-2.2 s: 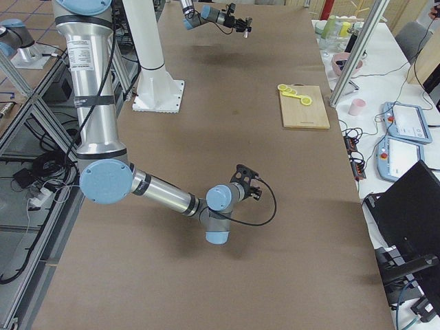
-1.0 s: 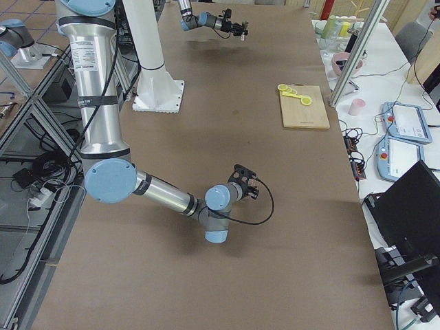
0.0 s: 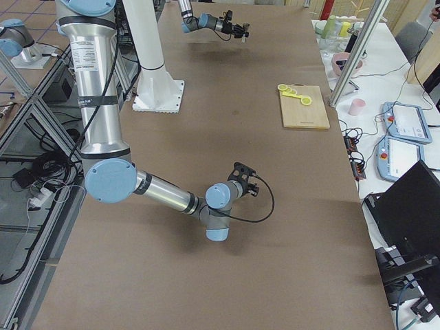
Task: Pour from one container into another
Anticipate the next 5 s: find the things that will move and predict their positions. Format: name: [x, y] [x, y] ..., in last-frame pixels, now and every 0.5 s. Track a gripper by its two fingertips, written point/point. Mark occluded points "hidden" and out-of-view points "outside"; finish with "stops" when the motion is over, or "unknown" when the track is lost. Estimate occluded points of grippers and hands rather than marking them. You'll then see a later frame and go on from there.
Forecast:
robot's left gripper: [248, 35]/[248, 36] [249, 36]/[249, 38] [249, 39]/[249, 41] [249, 40]/[249, 42] [249, 42]/[249, 43] [249, 42]/[249, 44] [249, 41]/[249, 45] [248, 39]/[248, 46] [248, 38]/[248, 45] [247, 35]/[246, 42] [244, 31]/[243, 38]
robot's right gripper: [247, 180]/[256, 185] [242, 179]/[259, 188] [242, 179]/[258, 188] [237, 185]/[254, 195] [227, 202]/[243, 216] [215, 228]/[226, 249] [215, 247]/[220, 271] [215, 251]/[218, 276] [223, 249]/[226, 273] [229, 251]/[234, 275] [231, 256]/[239, 280]

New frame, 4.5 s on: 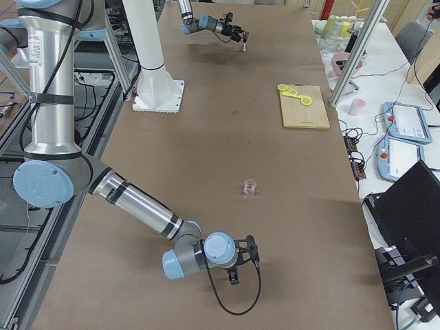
robot's left gripper: [247, 34]/[246, 41] [243, 31]/[242, 38] [238, 29]/[237, 36] [236, 27]/[234, 34] [236, 23]/[233, 30] [242, 21]/[237, 28] [254, 23]/[249, 30] [261, 20]/[255, 28] [263, 16]/[256, 24] [261, 14]/[254, 20] [263, 3]/[257, 9]
robot's right gripper: [229, 251]/[235, 275] [232, 257]/[239, 281] [233, 255]/[237, 281] [237, 227]/[240, 252] [230, 210]/[232, 235] [228, 213]/[229, 238] [228, 209]/[229, 234] [231, 214]/[234, 239] [235, 222]/[240, 247] [241, 215]/[245, 239] [241, 208]/[246, 231]

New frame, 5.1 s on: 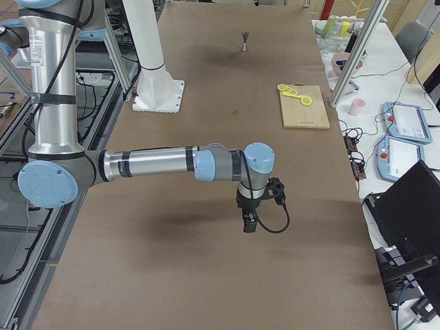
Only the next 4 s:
robot's left gripper: [263, 0]/[257, 6] outside outside outside stops
robot's right gripper: [241, 208]/[246, 230] [250, 189]/[257, 209] [246, 186]/[251, 207] [225, 198]/[224, 221] [222, 205]/[224, 228] [229, 205]/[232, 227] [229, 205]/[232, 226] [231, 202]/[235, 224] [231, 201]/[235, 223]

